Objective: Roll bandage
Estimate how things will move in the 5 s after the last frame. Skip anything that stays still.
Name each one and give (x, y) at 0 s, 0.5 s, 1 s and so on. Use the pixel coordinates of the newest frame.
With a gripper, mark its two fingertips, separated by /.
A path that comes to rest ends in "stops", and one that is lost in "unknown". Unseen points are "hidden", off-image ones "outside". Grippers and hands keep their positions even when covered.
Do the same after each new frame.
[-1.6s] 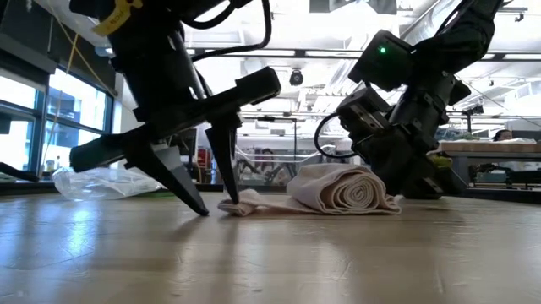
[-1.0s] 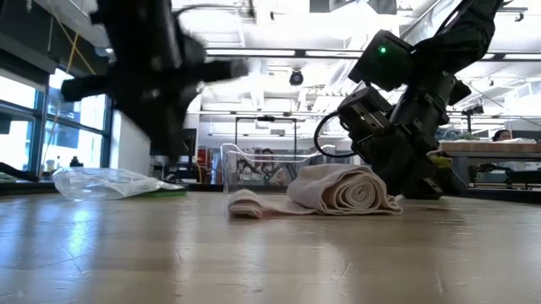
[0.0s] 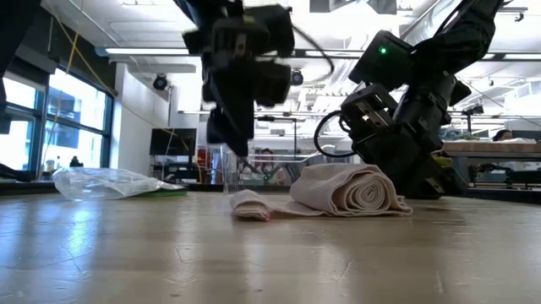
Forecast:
robot's left gripper: (243, 155)/(247, 140) (248, 190)/(255, 168) (250, 202)/(253, 188) (158, 161)/(158, 160) (250, 183)/(250, 176) (256, 201)/(264, 177) (247, 208)/(252, 179) (264, 192)/(264, 191) (293, 174)/(293, 174) (300, 169)/(300, 169) (281, 165)/(281, 165)

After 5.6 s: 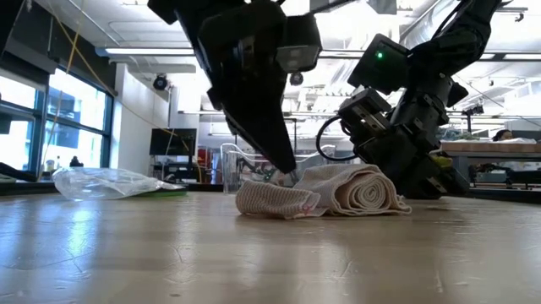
robot's left gripper: (291, 171)/(291, 171) (301, 182)/(301, 182) (291, 215)/(291, 215) (210, 208)/(210, 208) (198, 164)/(198, 164) (276, 155)/(276, 155) (280, 187)/(280, 187) (208, 212)/(208, 212) (198, 208)/(198, 208) (208, 174)/(208, 174) (253, 196)/(253, 196)
robot's right gripper: (381, 208)/(381, 208) (380, 208)/(380, 208) (386, 212)/(386, 212) (393, 216)/(393, 216) (396, 218)/(396, 218) (394, 217)/(394, 217) (392, 216)/(392, 216) (393, 217)/(393, 217) (393, 214)/(393, 214) (387, 205)/(387, 205) (388, 205)/(388, 205)

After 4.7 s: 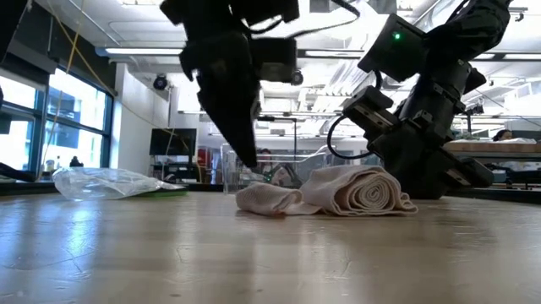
beige bandage roll: (335, 194) (337, 194) (330, 195) (332, 193) (328, 180) (332, 176) (311, 182) (304, 188) stops
robot's left gripper: (251, 168)/(251, 168) (271, 195)/(271, 195) (209, 213)/(209, 213) (192, 214)/(192, 214) (202, 197)/(202, 197) (209, 190)/(209, 190) (193, 174)/(193, 174) (199, 169)/(199, 169) (219, 101)/(219, 101) (181, 127)/(181, 126) (158, 160)/(154, 157)
robot's right gripper: (388, 206)/(388, 206) (388, 205)/(388, 205) (393, 206)/(393, 206) (392, 188)/(392, 188) (372, 143)/(372, 143) (336, 130)/(336, 130) (309, 138)/(312, 141) (283, 107)/(299, 130) (364, 114)/(381, 129) (389, 134)/(407, 151) (361, 103)/(378, 128)

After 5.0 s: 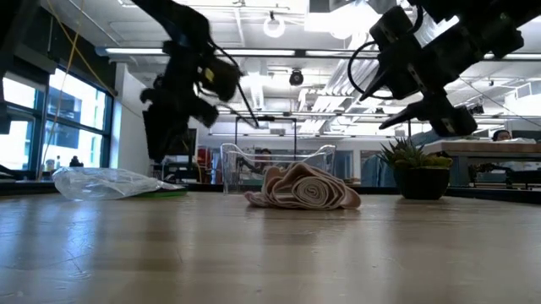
clear plastic bag: (110, 183) (110, 183) (109, 183) (114, 181) (141, 175) (138, 179) (138, 179) (138, 179) (140, 173) (166, 97) (190, 24)
robot's left gripper: (158, 160)/(154, 157) (185, 164)/(180, 163) (180, 179)/(168, 178) (168, 187)/(166, 187) (155, 185)/(154, 185) (176, 121)/(176, 121) (111, 160)/(127, 153) (112, 189)/(142, 171) (114, 196)/(136, 182) (171, 110)/(172, 110) outside
robot's right gripper: (361, 103)/(378, 128) (360, 106)/(377, 130) (362, 110)/(380, 133) (361, 112)/(379, 135) (362, 111)/(379, 134) (351, 82)/(364, 110) (351, 83)/(363, 110) (350, 85)/(361, 112) (350, 86)/(362, 113) (351, 70)/(361, 99) outside

